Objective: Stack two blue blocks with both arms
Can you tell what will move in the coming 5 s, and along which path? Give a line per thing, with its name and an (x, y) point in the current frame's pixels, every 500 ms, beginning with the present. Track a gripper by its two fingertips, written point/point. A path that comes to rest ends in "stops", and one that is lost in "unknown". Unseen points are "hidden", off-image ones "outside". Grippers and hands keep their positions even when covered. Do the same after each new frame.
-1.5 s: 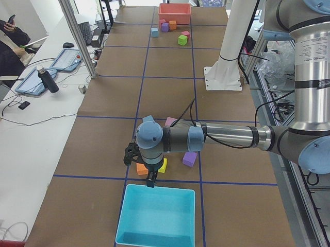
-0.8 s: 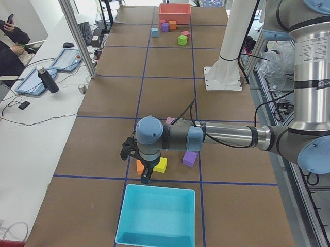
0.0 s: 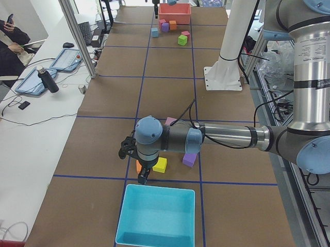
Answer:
light blue block: (155, 32) (155, 32) (155, 32) (155, 32) (152, 34) (149, 36) (149, 45) (155, 58) (161, 70) (164, 75) (164, 75)
robot's right gripper: (158, 18)/(157, 14) (155, 27)/(155, 22) (156, 32)/(155, 27) (156, 35)/(155, 30) (156, 35)/(155, 32) (151, 37)/(150, 33) (152, 55)/(152, 51) (159, 75)/(160, 71) (164, 80)/(165, 75) stops

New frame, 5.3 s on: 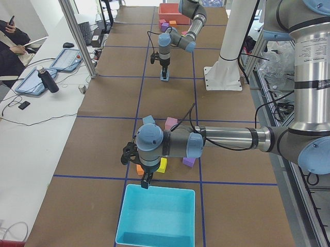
robot's left gripper: (147, 184)/(154, 165) (147, 184)/(154, 165) (142, 180)/(150, 162) (124, 155)/(133, 139) (126, 135)/(136, 123) (130, 125)/(140, 114) (133, 123)/(143, 113) (135, 124)/(145, 115) (139, 121)/(150, 113) (141, 123)/(152, 117) (145, 125)/(156, 119)
robot's right gripper: (165, 79)/(166, 74) (164, 78)/(165, 71) (156, 63)/(158, 56) (152, 43)/(152, 36) (153, 20)/(151, 14) (162, 2)/outside outside stops

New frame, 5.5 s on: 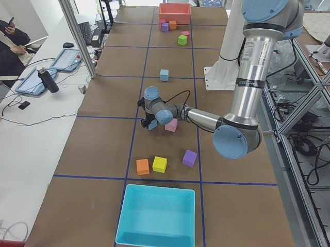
light blue block: (151, 123) (155, 104) (159, 84) (162, 69) (163, 65) (163, 66) stops
robot's left gripper: (147, 128)/(157, 122) (149, 121)/(156, 117) (153, 92)/(157, 87) (165, 73)/(166, 68) (164, 71)/(164, 66) (165, 72)/(165, 68) (165, 73)/(166, 68) (163, 74)/(165, 68) (162, 68)/(165, 61) (160, 73)/(165, 65) (152, 94)/(159, 85)

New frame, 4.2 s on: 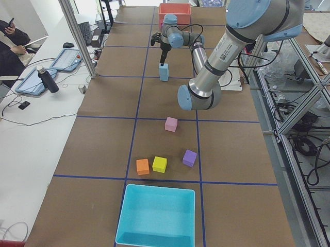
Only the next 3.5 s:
robot's left gripper: (162, 66)/(165, 58) (158, 80)/(163, 72) (148, 105)/(157, 95) (142, 153)/(151, 139) (139, 176)/(147, 158) (138, 174)/(147, 157) (142, 180)/(150, 162) (145, 182)/(152, 164)

